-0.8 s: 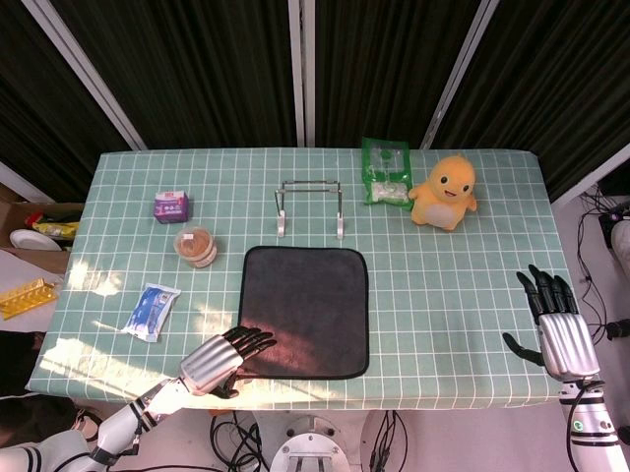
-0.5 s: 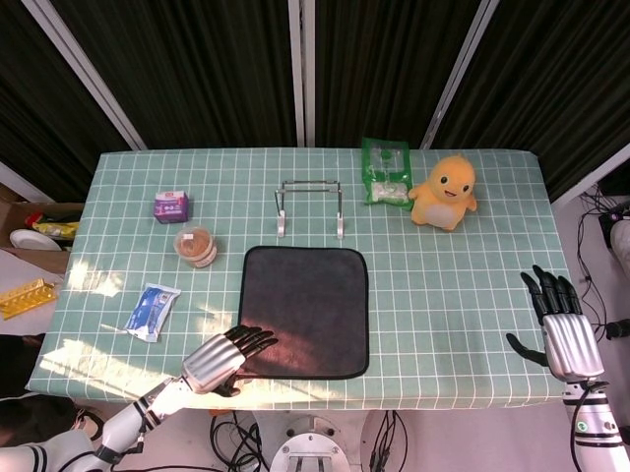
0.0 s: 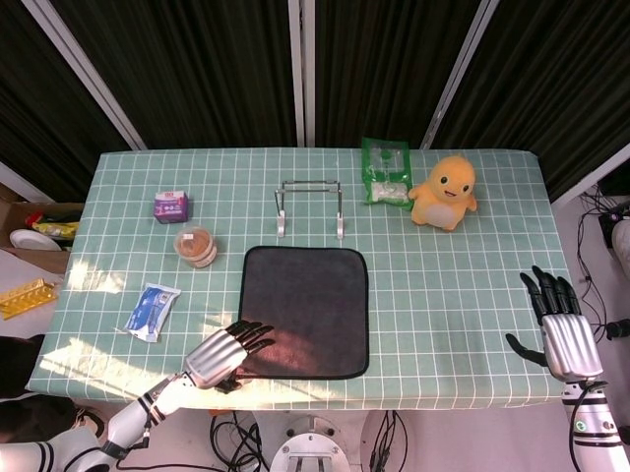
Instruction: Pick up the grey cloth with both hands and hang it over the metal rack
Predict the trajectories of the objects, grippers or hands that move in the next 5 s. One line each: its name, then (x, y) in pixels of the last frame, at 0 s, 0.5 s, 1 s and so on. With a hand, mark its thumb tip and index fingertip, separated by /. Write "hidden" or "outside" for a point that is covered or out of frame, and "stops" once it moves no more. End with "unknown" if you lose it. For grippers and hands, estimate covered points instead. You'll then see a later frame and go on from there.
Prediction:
grey cloth with blue underside: (303, 313) (304, 313) (304, 312) (305, 312) (306, 311) (309, 307) (311, 304) (312, 301) (312, 299) (310, 296) (306, 277)
left robot hand: (241, 384)/(275, 342) (247, 374)/(271, 343) (252, 365)/(264, 349) (256, 360)/(259, 353) (262, 350)/(265, 343) (272, 334)/(274, 323) (278, 318)/(278, 307) (278, 308)/(279, 298) (274, 305)/(275, 295) (269, 303)/(270, 292) (260, 271)/(262, 260)
right robot hand: (506, 334)/(521, 273) (507, 335)/(521, 274) (507, 335)/(520, 274) (504, 337)/(515, 276) (485, 348)/(488, 289) (437, 370)/(424, 319) (392, 381)/(372, 326) (362, 374)/(343, 325) (358, 365)/(345, 331) (360, 353)/(352, 334) (355, 306)/(347, 285)

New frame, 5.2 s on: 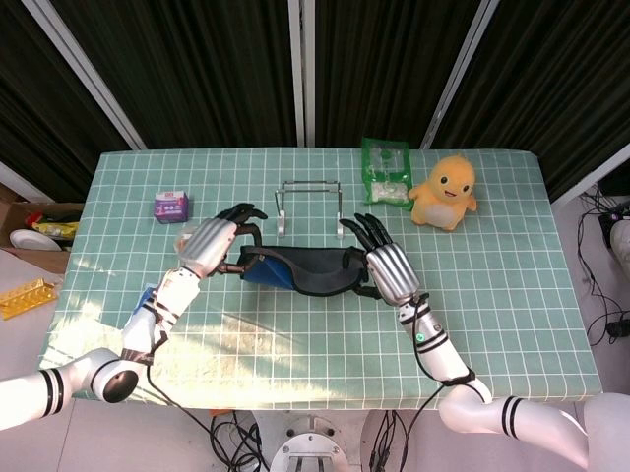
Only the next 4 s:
grey cloth with blue underside: (304, 269) (304, 236) (305, 206) (305, 190) (305, 190) (307, 204) (306, 210) stops
left robot hand: (256, 259)/(259, 247) (262, 210)/(265, 199) (266, 166)/(266, 154) (262, 146)/(261, 135) (251, 143)/(249, 125) (247, 147)/(243, 113) (230, 155)/(217, 105) (171, 230)/(149, 167) (119, 321)/(96, 261)
right robot hand: (353, 287)/(345, 265) (350, 229)/(341, 208) (345, 192)/(340, 171) (347, 163)/(345, 144) (346, 152)/(348, 123) (342, 155)/(349, 106) (354, 168)/(356, 110) (421, 247)/(418, 185) (500, 324)/(503, 268)

